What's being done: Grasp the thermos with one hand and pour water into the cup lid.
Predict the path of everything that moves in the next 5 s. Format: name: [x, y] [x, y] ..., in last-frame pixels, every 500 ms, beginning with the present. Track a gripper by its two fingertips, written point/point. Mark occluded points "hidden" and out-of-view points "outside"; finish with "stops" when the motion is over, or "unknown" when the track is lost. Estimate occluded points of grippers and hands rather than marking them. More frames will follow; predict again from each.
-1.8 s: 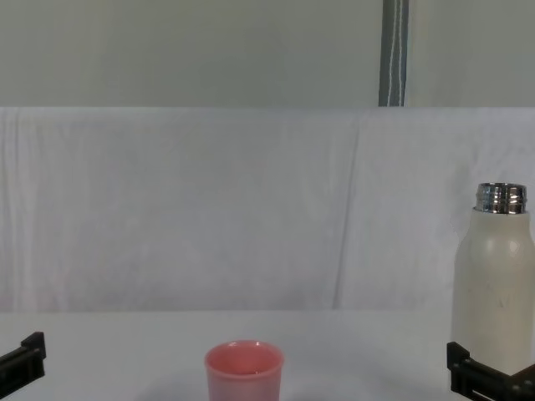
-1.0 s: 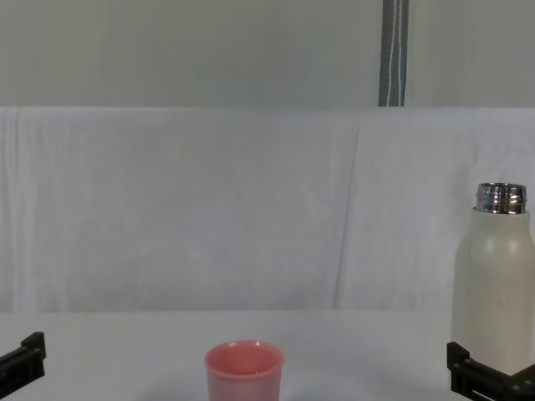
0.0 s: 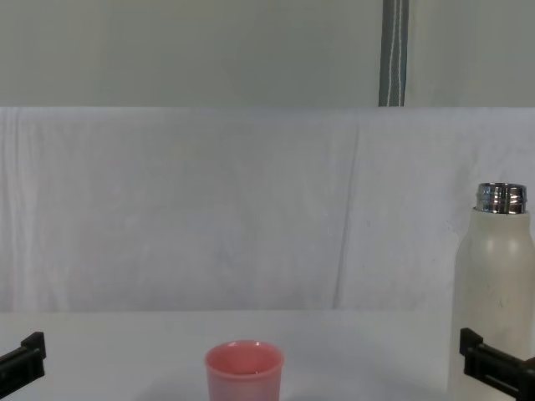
cream thermos bottle: [493, 306] [493, 306] [493, 306] [493, 306] [492, 305] [490, 305] [486, 304] [481, 304] [481, 304] [476, 295] [464, 261]
robot's right gripper: [463, 328]/outside [466, 308]/outside [475, 296]/outside [470, 297]/outside [463, 298]/[532, 296] [450, 294]/[516, 292] [444, 291]/[509, 289] [436, 293]/[499, 290] [438, 293]/[498, 290] [436, 289]/[496, 286] [422, 245]/[481, 234]

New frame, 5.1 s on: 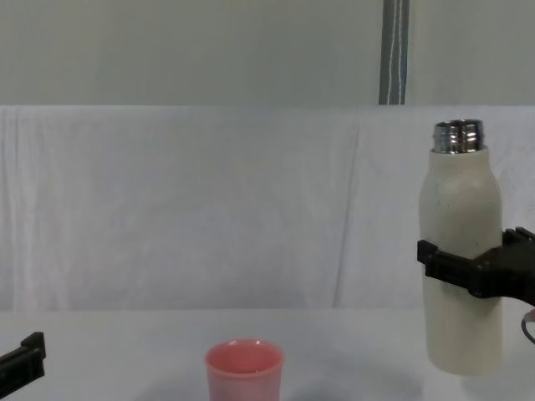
cream thermos bottle: [461, 253] [429, 234] [403, 245] [382, 267] [370, 292] [369, 295] [371, 296] [372, 296] [371, 297] [373, 294] [373, 290]
robot's right gripper: [418, 240]/[476, 226] [385, 243]/[436, 202] [357, 262]/[399, 205] [348, 294]/[378, 227] [340, 319]/[363, 248] [340, 329]/[358, 256] [346, 327]/[360, 255] [348, 330]/[359, 258] [347, 331]/[356, 259] [349, 329]/[356, 256] [352, 324]/[356, 252]

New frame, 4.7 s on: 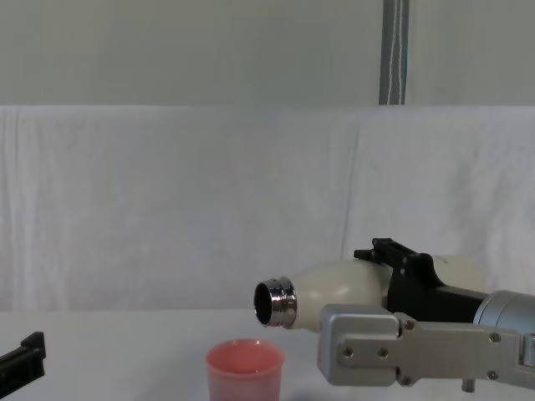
cream thermos bottle: [374, 292] [373, 289] [372, 285] [371, 282] [372, 277] [371, 274] [372, 271] [373, 269] [379, 255] [411, 221] [422, 214]
robot's right gripper: [350, 327]/[356, 255] [352, 322]/[356, 250] [352, 318]/[355, 247] [350, 315]/[352, 243] [349, 311]/[352, 240] [349, 308]/[352, 236] [347, 307]/[350, 235] [349, 307]/[353, 234] [352, 282]/[378, 213] [362, 233]/[414, 183] [373, 223]/[429, 182]

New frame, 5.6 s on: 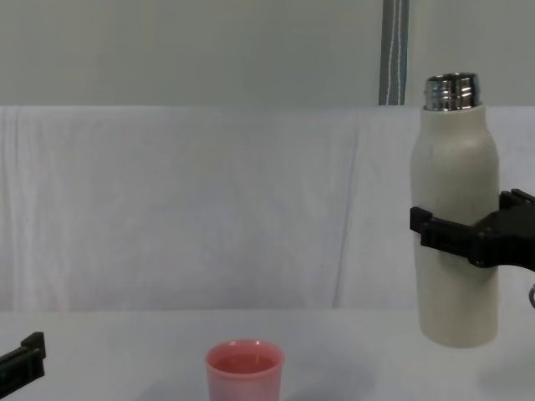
cream thermos bottle: [456, 216] [478, 226] [489, 247] [484, 274] [479, 291] [480, 302] [475, 303] [474, 304] stops
robot's right gripper: [411, 208]/[469, 190] [435, 210]/[494, 202] [446, 229]/[505, 223] [440, 255]/[498, 247] [436, 277]/[493, 268] [437, 289]/[494, 282] [433, 292]/[489, 284] [433, 292]/[489, 285] [432, 292]/[491, 285] [434, 292]/[493, 286] [434, 297]/[494, 291]

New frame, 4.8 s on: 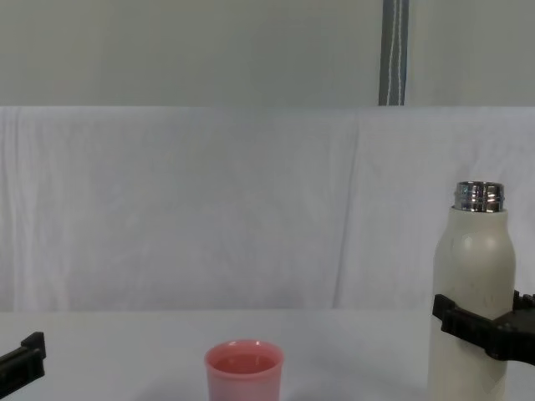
robot's right gripper: [434, 295]/[494, 290] [437, 298]/[498, 293] [441, 298]/[502, 293] [446, 300]/[508, 294] [453, 305]/[516, 300] [461, 321]/[526, 316] [420, 346]/[485, 337] [404, 348]/[468, 338] stops

